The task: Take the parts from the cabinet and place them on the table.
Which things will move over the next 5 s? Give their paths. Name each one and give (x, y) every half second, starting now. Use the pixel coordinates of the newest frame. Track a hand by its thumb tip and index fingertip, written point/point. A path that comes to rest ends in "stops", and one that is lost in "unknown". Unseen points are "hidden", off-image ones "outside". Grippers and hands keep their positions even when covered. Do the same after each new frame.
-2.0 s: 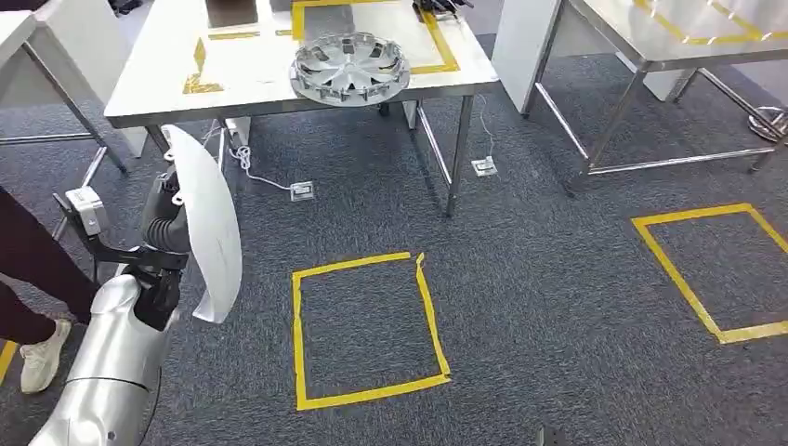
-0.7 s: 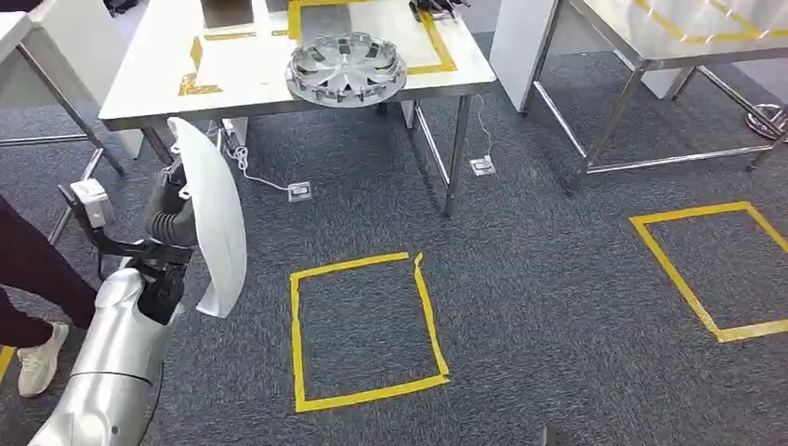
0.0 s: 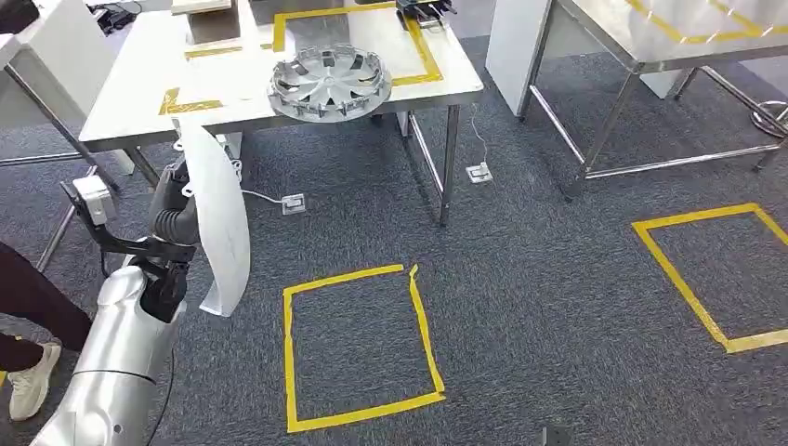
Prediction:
white curved plastic cover: (215, 217) (215, 216) (213, 217) (204, 222) (194, 231) (183, 243) (187, 239) (187, 239) (186, 240) (188, 233) (191, 221)
left robot hand: (190, 171)/(179, 160) (191, 170)/(180, 159) (188, 172)/(177, 161) (179, 178)/(168, 167) (168, 188)/(157, 177) (155, 201)/(144, 189) (162, 195)/(150, 183) (163, 194)/(151, 182) (163, 195)/(150, 183) (165, 189)/(152, 176) (169, 177)/(156, 163)

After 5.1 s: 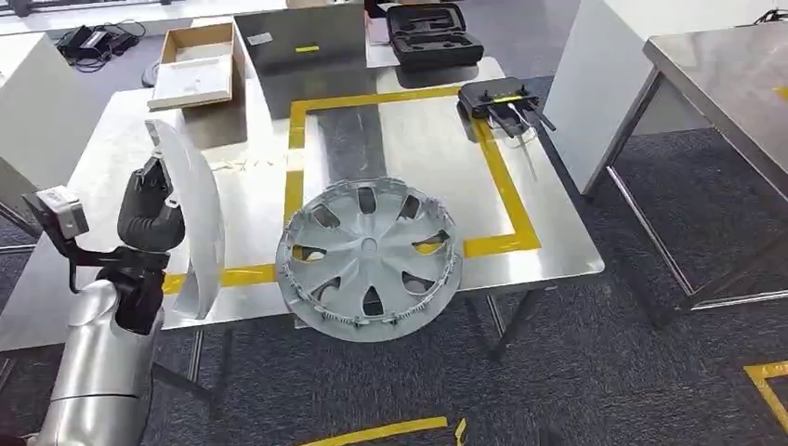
white curved plastic cover: (192, 218) (202, 209) (201, 216) (221, 221) (240, 226) (252, 227) (252, 221) (252, 215) stops
left robot hand: (170, 175)/(156, 160) (179, 168)/(160, 154) (176, 179)/(165, 166) (194, 184)/(166, 152) (211, 189)/(168, 137) (215, 191)/(159, 126) (198, 188)/(136, 122) (180, 185)/(113, 118) (168, 173)/(97, 107) (157, 157)/(90, 100) (143, 149)/(102, 122)

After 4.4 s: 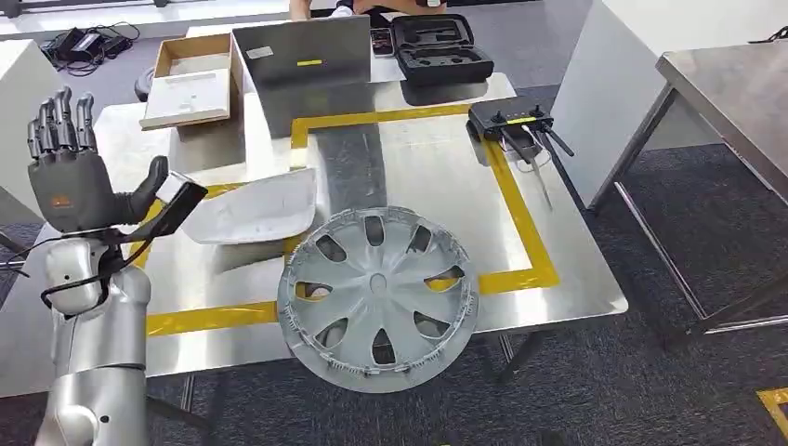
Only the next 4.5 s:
white curved plastic cover: (252, 208) (256, 210) (259, 213) (264, 211) (265, 208) (259, 197) (264, 173) (267, 154) (282, 132) (286, 112)
left robot hand: (160, 159)/(87, 96) (146, 151)/(100, 118) (132, 142)/(112, 140) (134, 161)/(91, 128) (138, 181)/(65, 112) (135, 180)/(59, 112) (131, 178)/(54, 112) (134, 175)/(59, 111) (119, 184)/(42, 118) (140, 174)/(68, 110)

